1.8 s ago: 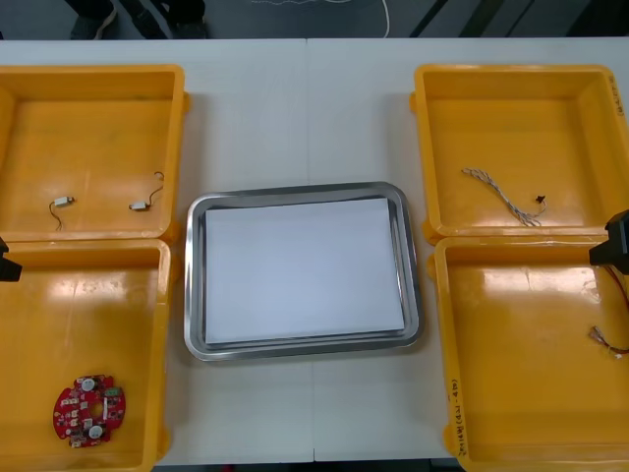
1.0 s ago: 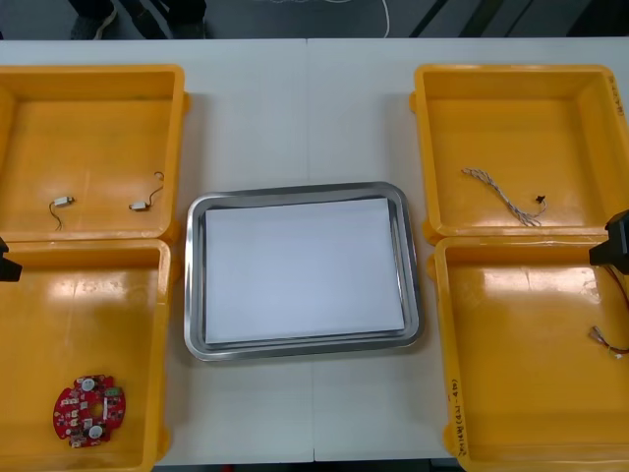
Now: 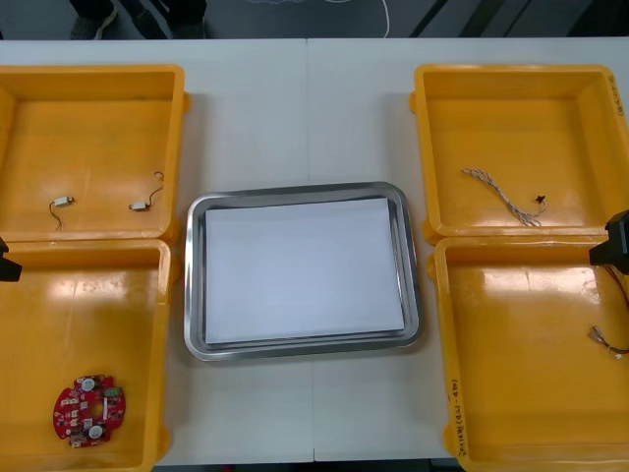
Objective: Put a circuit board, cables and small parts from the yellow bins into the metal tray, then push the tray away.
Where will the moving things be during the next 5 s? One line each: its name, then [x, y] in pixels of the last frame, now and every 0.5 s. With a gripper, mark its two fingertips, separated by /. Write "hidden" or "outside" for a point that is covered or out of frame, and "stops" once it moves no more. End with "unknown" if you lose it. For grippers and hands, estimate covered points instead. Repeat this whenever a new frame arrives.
robot's left gripper: [22, 273]/outside [22, 273]/outside [22, 273]/outside [22, 273]/outside [22, 273]/outside [25, 280]/outside [38, 305]/[1, 303] [49, 326]/[10, 330] [77, 351]/[39, 355] [91, 374]/[54, 376] [106, 370]/[69, 372]
robot's right gripper: [587, 261]/[626, 265] [587, 261]/[626, 265] [587, 261]/[626, 265] [587, 261]/[626, 265] [587, 262]/[626, 265] [605, 289]/outside [613, 306]/outside [607, 313]/outside [614, 325]/outside [595, 330]/[620, 315] [587, 336]/[612, 320]

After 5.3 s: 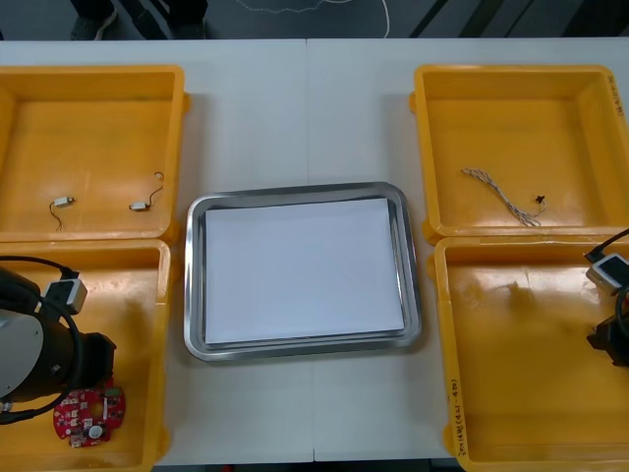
red and black cable: [616, 311] [616, 311] [616, 311] [616, 311] [616, 311] [616, 312] [609, 315] [585, 323] [558, 330] [547, 332] [545, 336]
robot's left gripper: [111, 367]/[76, 370] [109, 376]/[74, 379] [113, 381]/[80, 384] [101, 382]/[91, 383] [99, 381]/[92, 382] [82, 363]/[82, 363] [88, 340]/[77, 341] [100, 349]/[63, 359] [101, 354]/[64, 364] [105, 361]/[69, 370] [112, 367]/[77, 374]
robot's right gripper: [584, 341]/[609, 325] [579, 343]/[603, 325] [579, 349]/[603, 331] [576, 348]/[601, 332] [576, 351]/[601, 337] [590, 344]/[592, 343] [586, 346]/[587, 345] [560, 339]/[561, 339] [515, 359]/[516, 359] [505, 354]/[534, 344] [538, 354]/[572, 352]

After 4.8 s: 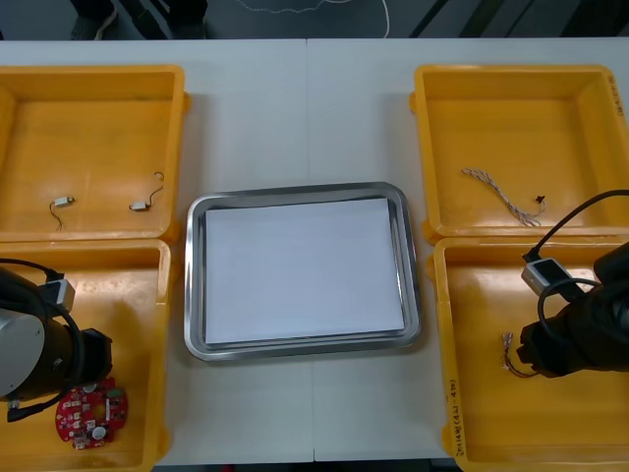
red circuit board: [91, 412] [91, 412] [90, 413] [87, 416] [84, 415] [80, 410] [67, 379] [67, 359] [69, 355] [75, 355] [75, 355]
robot's left gripper: [108, 364]/[73, 372] [111, 373]/[75, 381] [110, 376]/[75, 384] [106, 379]/[84, 384] [101, 382]/[90, 384] [98, 378]/[87, 380] [77, 342]/[65, 345] [80, 324]/[69, 327] [81, 324]/[70, 326] [95, 320]/[60, 328] [72, 321]/[35, 330]
robot's right gripper: [518, 358]/[547, 348] [552, 341]/[589, 350] [550, 334]/[583, 356] [548, 344]/[577, 369] [539, 346]/[566, 373] [531, 351]/[556, 378] [529, 350]/[553, 377] [532, 347]/[555, 374] [532, 347]/[554, 374] [540, 360]/[542, 362] [541, 360]/[541, 361]

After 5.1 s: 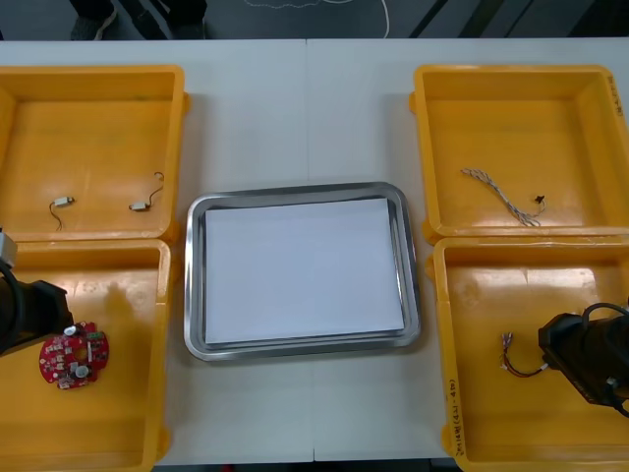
red and black cable: [543, 344] [537, 343] [526, 332] [511, 307] [494, 287] [474, 285] [456, 297] [448, 298] [450, 294] stops
robot's left gripper: [72, 320]/[35, 332] [72, 304]/[50, 336] [91, 300]/[76, 334] [107, 293]/[94, 326] [106, 300]/[93, 333] [104, 311]/[91, 342] [112, 308]/[100, 338] [111, 311]/[99, 340] [109, 316]/[98, 342] [107, 315]/[97, 340] [102, 327]/[101, 329]
robot's right gripper: [541, 360]/[541, 361] [538, 359]/[539, 360] [536, 347]/[537, 347] [525, 311]/[526, 311] [503, 297]/[504, 297] [481, 295]/[482, 295] [463, 304]/[464, 304] [456, 302]/[457, 302] [458, 299]/[459, 299] stops

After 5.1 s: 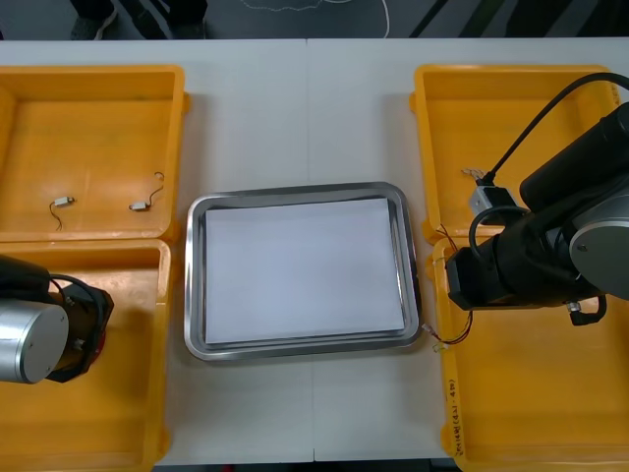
red circuit board: [72, 345] [63, 349] [44, 346] [42, 317] [82, 288] [148, 262] [203, 254] [230, 275] [239, 295] hidden hidden
robot's left gripper: [102, 327]/[101, 329] [93, 338]/[91, 341] [71, 348]/[68, 351] [59, 331]/[55, 333] [104, 303]/[100, 304] [171, 276]/[168, 276] [211, 281]/[208, 280] [252, 308]/[249, 307] [255, 323]/[252, 323] [254, 336]/[251, 335] [258, 342]/[255, 342]

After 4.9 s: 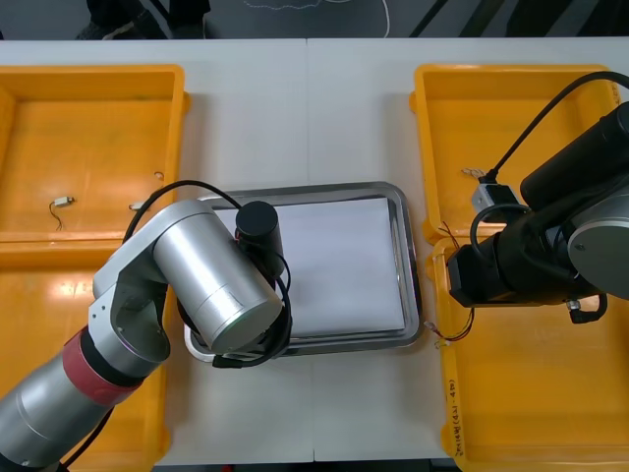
red and black cable: [453, 288] [453, 288] [453, 288] [448, 288] [421, 289] [394, 277] [371, 277] [348, 288] [334, 302] [333, 306] [332, 310]
robot's left gripper: [256, 342]/[253, 342] [272, 343]/[243, 338] [284, 328]/[252, 321] [264, 308]/[231, 300] [206, 251]/[172, 251] [148, 217]/[113, 220] [96, 193]/[60, 202] [70, 184]/[33, 193] [63, 177]/[29, 183] [68, 176]/[36, 182] [76, 192]/[45, 196]
robot's right gripper: [462, 293]/[463, 293] [462, 293]/[463, 293] [462, 293]/[463, 293] [456, 293]/[457, 293] [428, 292]/[428, 292] [400, 271]/[400, 270] [381, 275]/[381, 274] [350, 280]/[351, 279] [341, 292]/[341, 292] [341, 296]/[341, 295] [338, 305]/[338, 301]

